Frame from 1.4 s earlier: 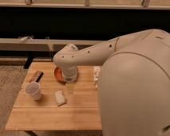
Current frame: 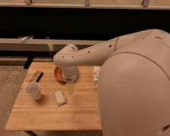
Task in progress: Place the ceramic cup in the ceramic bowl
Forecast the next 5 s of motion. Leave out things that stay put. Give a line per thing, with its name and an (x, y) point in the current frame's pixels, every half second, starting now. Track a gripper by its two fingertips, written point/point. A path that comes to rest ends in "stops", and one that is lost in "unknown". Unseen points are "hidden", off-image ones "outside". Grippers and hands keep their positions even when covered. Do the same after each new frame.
white cup: (34, 91) (34, 91) (34, 91) (34, 91) (34, 91) (34, 91) (34, 91) (34, 91) (34, 92) (34, 93) (30, 92)
robot's right gripper: (70, 94)/(72, 78) (70, 94)/(72, 78) (70, 94)/(71, 78) (60, 95)/(59, 77) (47, 98)/(43, 80) (40, 103)/(33, 86) (35, 106)/(28, 90) (35, 105)/(28, 90) (35, 104)/(29, 91) (34, 99)/(32, 95) (33, 95)/(32, 94)

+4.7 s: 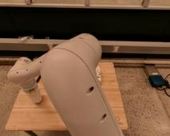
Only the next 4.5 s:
white cup: (34, 94) (28, 90) (29, 83) (36, 75) (46, 68) (55, 65) (62, 64) (66, 64) (69, 66) (69, 70)
robot's right gripper: (34, 97)/(33, 96) (32, 93)/(31, 92) (34, 87)/(33, 86) (41, 78)/(40, 77) (49, 70)/(49, 69) (57, 67)/(57, 66) (64, 66)/(64, 65) (68, 68)/(66, 64) (73, 72)/(67, 60) (73, 74)/(66, 61)

